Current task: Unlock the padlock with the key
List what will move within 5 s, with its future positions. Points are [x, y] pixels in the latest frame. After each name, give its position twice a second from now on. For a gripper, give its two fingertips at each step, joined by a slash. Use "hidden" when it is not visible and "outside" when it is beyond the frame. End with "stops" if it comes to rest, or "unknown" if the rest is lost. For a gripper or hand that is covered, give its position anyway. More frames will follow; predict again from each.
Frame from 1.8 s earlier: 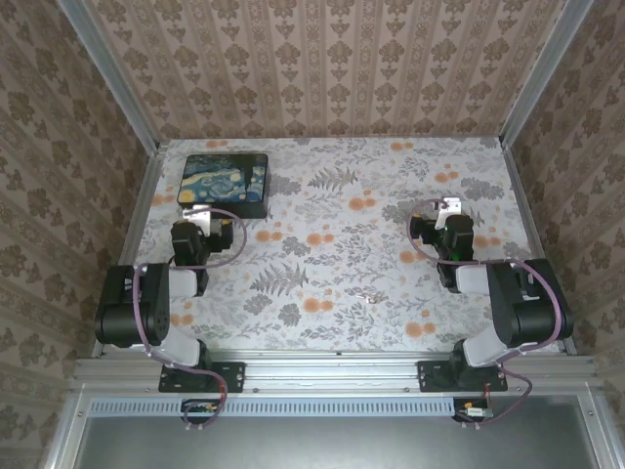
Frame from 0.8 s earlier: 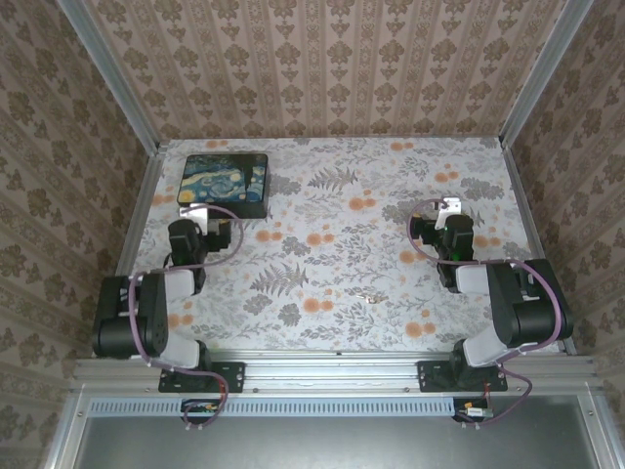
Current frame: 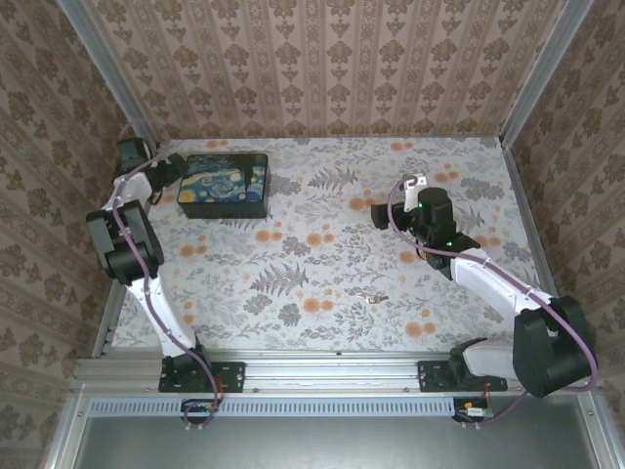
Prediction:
Starry Night tin box: [224, 185] [281, 188] [315, 191] [315, 191] [311, 197] [300, 212] [296, 220] [297, 221] [297, 221] [301, 226] [305, 230]
small padlock: hidden hidden hidden hidden hidden hidden [331, 232] [331, 232] [331, 232] [324, 246] [315, 260]
robot's left gripper: [158, 185]/[182, 167] [242, 165]/[262, 162] [243, 182]/[267, 184] [271, 225]/[299, 228] [288, 223]/[315, 220] [270, 204]/[297, 197] [264, 206]/[292, 206] [260, 223]/[294, 229] [266, 255]/[298, 255] [260, 244]/[290, 240] [254, 227]/[285, 224]
robot's right gripper: [378, 203]/[411, 196] [364, 213]/[397, 202] [359, 199]/[391, 192] [354, 153]/[380, 155] [332, 167]/[352, 169] [319, 229]/[337, 223] [320, 218]/[341, 213] [323, 209]/[346, 205] [322, 180]/[343, 178] [320, 201]/[337, 197] [332, 224]/[354, 219]

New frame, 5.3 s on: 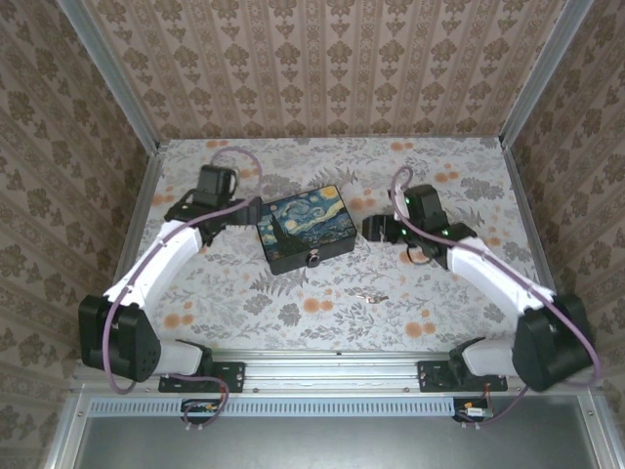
robot's left gripper: [219, 207]/[253, 207] [262, 247]/[296, 254] [278, 282]/[311, 288] [276, 280]/[310, 285] [272, 276]/[306, 282] [267, 276]/[301, 281] [266, 276]/[299, 282] [271, 272]/[304, 279] [271, 273]/[305, 280] [270, 274]/[304, 282] [290, 275]/[317, 281]
robot's right gripper: [364, 226]/[386, 226] [374, 281]/[384, 280] [365, 288]/[373, 286] [363, 293]/[372, 291] [364, 297]/[374, 294] [360, 302]/[368, 299] [362, 304]/[372, 300] [364, 302]/[378, 297] [369, 305]/[378, 301] [372, 302]/[375, 301] [364, 290]/[364, 290]

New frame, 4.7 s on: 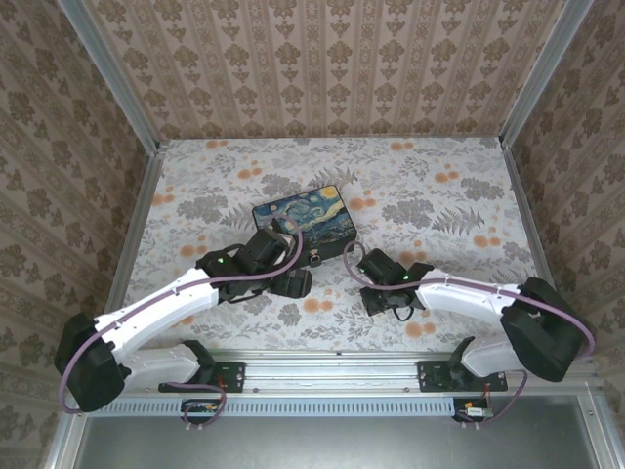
silver keys on a ring: hidden hidden [353, 282] [341, 266] hidden hidden hidden [303, 250] stops
robot's left gripper: [272, 275]/[305, 282] [304, 265]/[325, 270] [326, 274]/[338, 277] [321, 260]/[333, 244] [321, 260]/[329, 234] [313, 249]/[316, 228] [311, 246]/[313, 236] [304, 238]/[305, 233] stops
robot's right gripper: [369, 299]/[370, 299] [362, 283]/[362, 283] [357, 277]/[357, 277] [346, 260]/[346, 260] [317, 249]/[317, 249] [310, 251]/[310, 251] [310, 248]/[310, 248] [309, 249]/[309, 249] [306, 248]/[306, 248] [310, 245]/[318, 243] [311, 247]/[319, 244]

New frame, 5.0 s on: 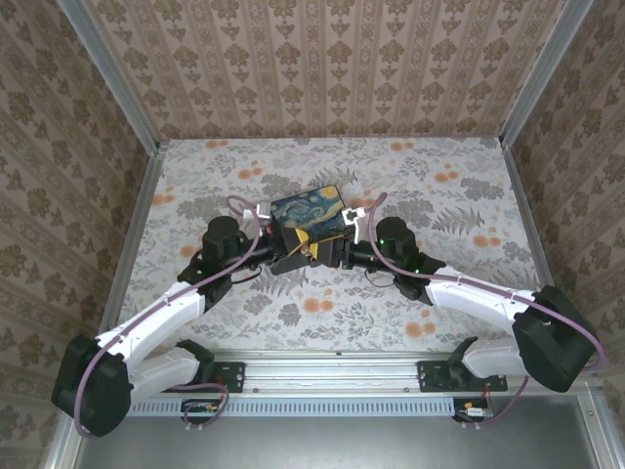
silver keys on a ring: [307, 252] [307, 253] [310, 251] [313, 250] [316, 249] [316, 255] [316, 255] [316, 256] [317, 263] [317, 248] [316, 237]
robot's left gripper: [306, 236]/[306, 236] [307, 237]/[307, 237] [307, 236]/[307, 236] [302, 235]/[302, 235] [298, 238]/[303, 235] [310, 252]/[315, 252] [312, 253]/[315, 253] [316, 253]/[316, 253] [315, 249]/[315, 249] [317, 232]/[317, 232] [317, 227]/[317, 227]
robot's right gripper: [311, 247]/[319, 245] [310, 247]/[317, 246] [302, 250]/[303, 250] [304, 251]/[304, 251] [316, 258]/[316, 258] [318, 265]/[318, 265] [318, 265]/[318, 265] [317, 265]/[317, 265] [330, 254]/[336, 248] [319, 247]/[324, 243] [318, 240]/[320, 239]

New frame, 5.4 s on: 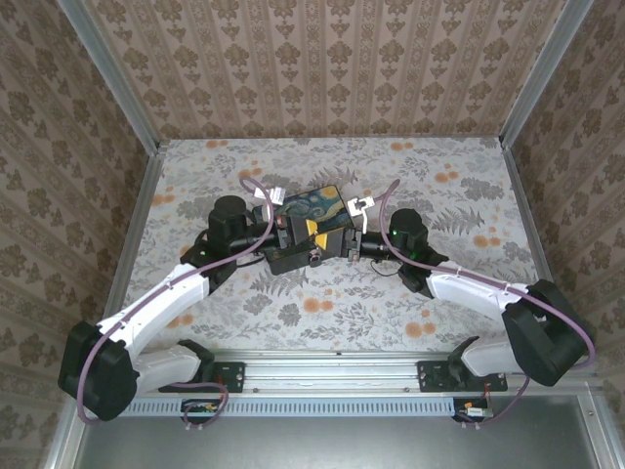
silver keys on a ring: [314, 237] [314, 235] [318, 244] [321, 253] [324, 257] [324, 253] [324, 245] [323, 243] [322, 243] [328, 243] [356, 238]
robot's left gripper: [315, 226]/[315, 226] [314, 224]/[314, 224] [310, 230]/[316, 229] [311, 245]/[318, 247] [323, 252]/[323, 252] [325, 246]/[325, 246] [322, 237]/[322, 237] [322, 234]/[322, 234] [321, 232]/[321, 232] [313, 232]/[318, 233] [296, 216]/[307, 224]
robot's right gripper: [316, 239]/[317, 239] [316, 238]/[316, 238] [321, 243]/[321, 243] [323, 254]/[323, 254] [326, 261]/[326, 261] [330, 247]/[335, 245] [328, 241]/[331, 241] [326, 239]/[328, 239] [325, 237]/[325, 237] [328, 240]/[328, 240] [366, 236]/[366, 236]

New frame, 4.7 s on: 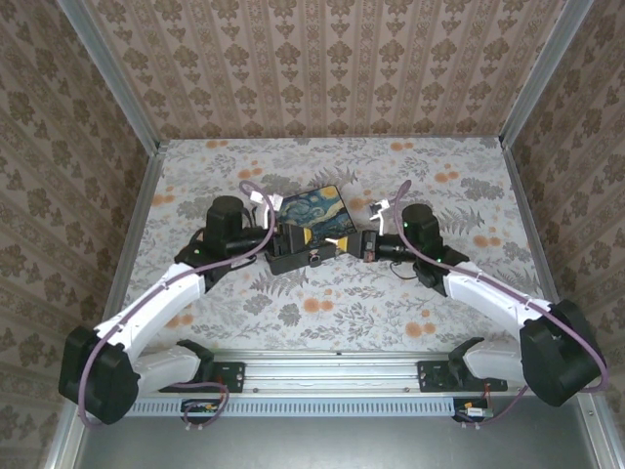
silver keys on a ring: [333, 242] [376, 234] [405, 228] [409, 226] [406, 224] [401, 228] [395, 234] [391, 236] stops
robot's left gripper: [301, 231]/[310, 233] [320, 233]/[326, 259] [331, 259]/[313, 285] [329, 263]/[310, 278] [328, 255]/[315, 264] [331, 251]/[327, 255] [331, 244]/[321, 257] [325, 251]/[311, 264] [320, 253]/[312, 260] [323, 250]/[316, 256] [325, 244]/[312, 255]
robot's right gripper: [339, 243]/[339, 243] [386, 230]/[386, 230] [413, 225]/[413, 225] [411, 223]/[411, 223] [408, 220]/[408, 220] [398, 226]/[398, 226] [394, 238]/[394, 238] stops

